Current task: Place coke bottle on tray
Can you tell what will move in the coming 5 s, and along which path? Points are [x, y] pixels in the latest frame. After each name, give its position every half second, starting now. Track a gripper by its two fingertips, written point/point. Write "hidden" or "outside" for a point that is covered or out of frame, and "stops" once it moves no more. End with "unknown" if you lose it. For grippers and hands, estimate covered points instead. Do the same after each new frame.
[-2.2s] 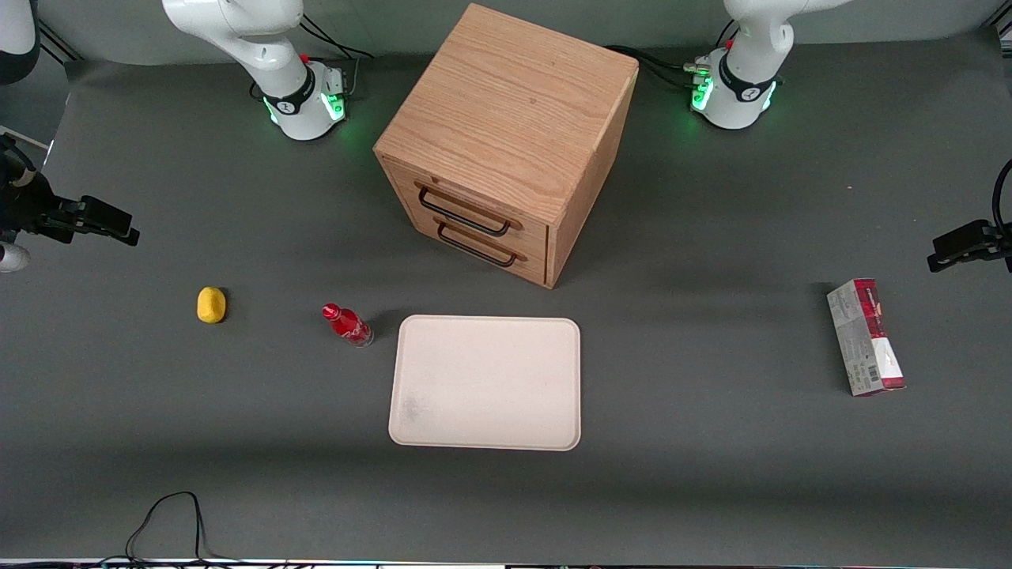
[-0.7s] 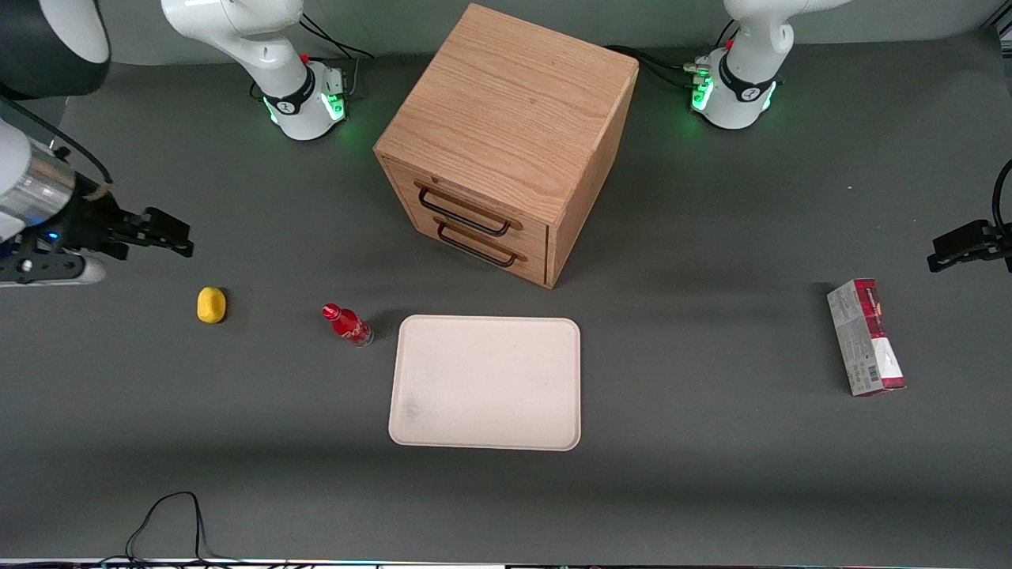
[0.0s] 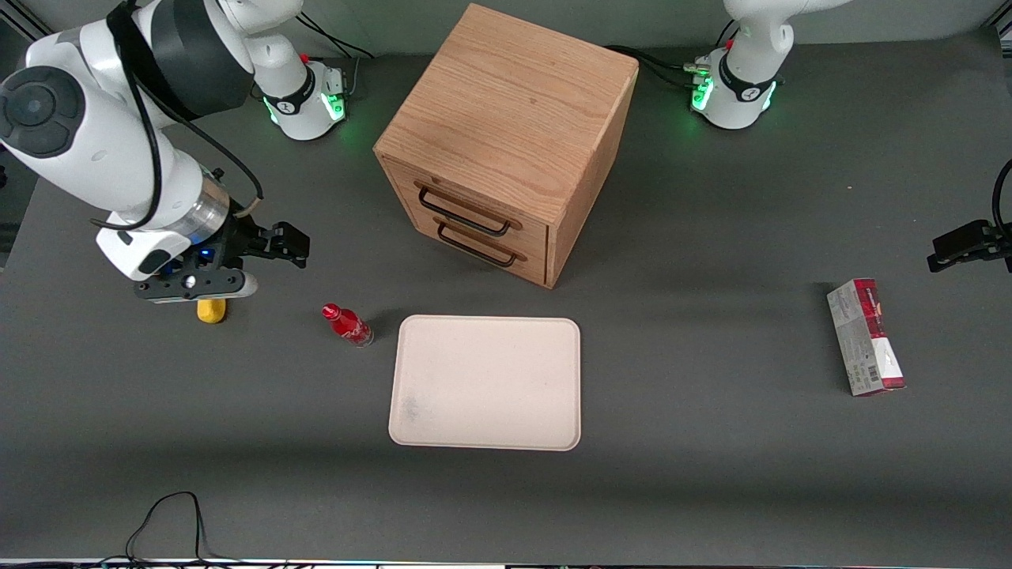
red coke bottle: [348, 324] [348, 324] [348, 324] [348, 324] [348, 324] [348, 324] [346, 322] [327, 309] [289, 287] [287, 286] [323, 310]
gripper: [244, 267]/[302, 262] [246, 268]/[303, 265] [276, 293]/[327, 290] [298, 306]/[345, 302] [309, 317]/[354, 314] [315, 318]/[354, 316] [328, 319]/[343, 318] [308, 305]/[325, 304] [248, 270]/[268, 269] [235, 269]/[256, 268] [288, 300]/[309, 297]

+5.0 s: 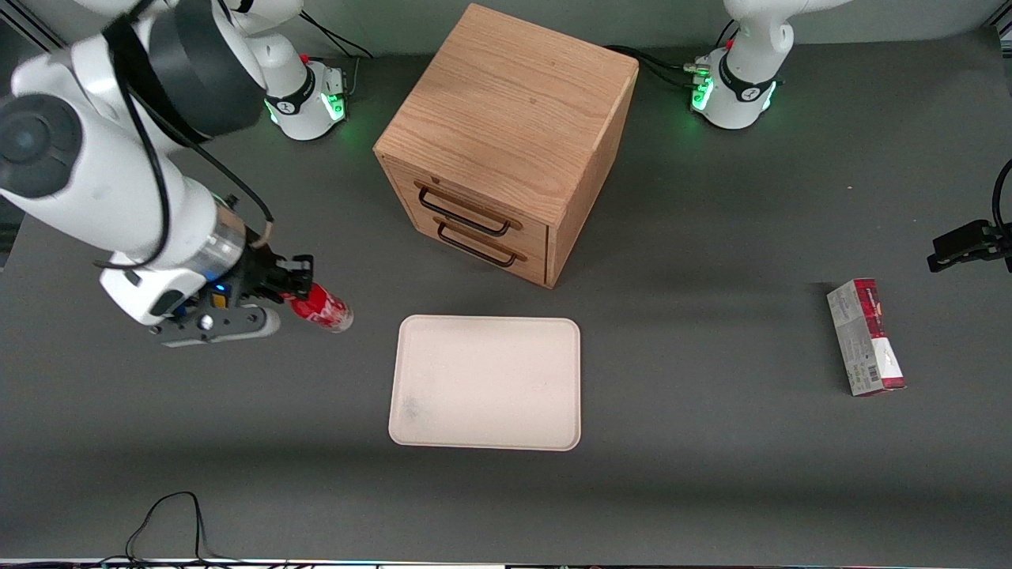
red coke bottle: [319, 307] [356, 339] [375, 367] [394, 390] [403, 399] stops
gripper: [282, 296]/[303, 293] [326, 331]/[346, 328] [349, 360]/[368, 358] [371, 387]/[388, 385] [383, 399]/[400, 397] [384, 400]/[402, 397] [367, 402]/[414, 396] [341, 364]/[396, 359] [267, 292]/[330, 289] [158, 249]/[220, 247] [105, 230]/[165, 229]

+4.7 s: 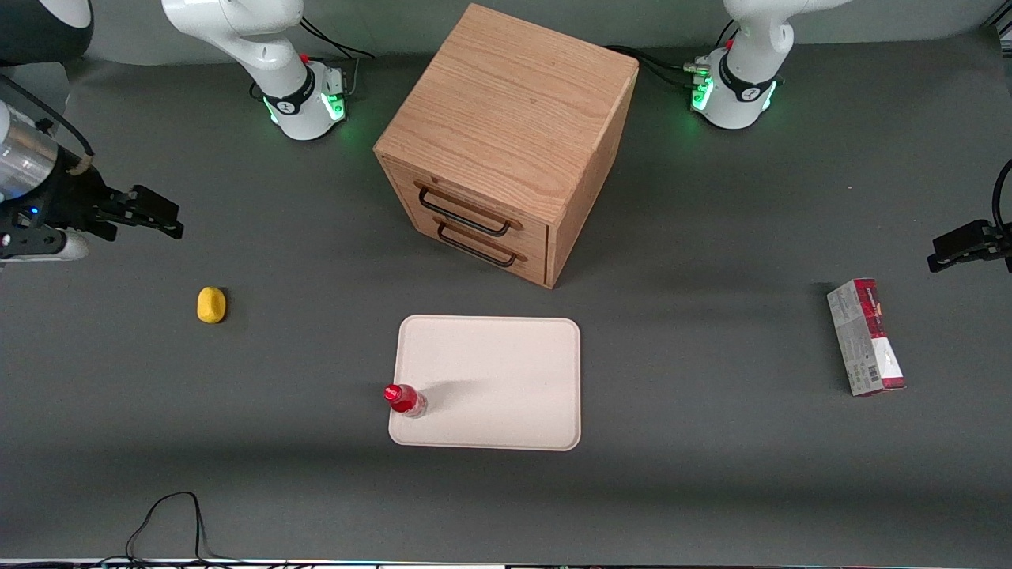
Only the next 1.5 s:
gripper: [120, 236]/[181, 234] [96, 233]/[156, 231] [86, 233]/[146, 233] [76, 232]/[136, 233]

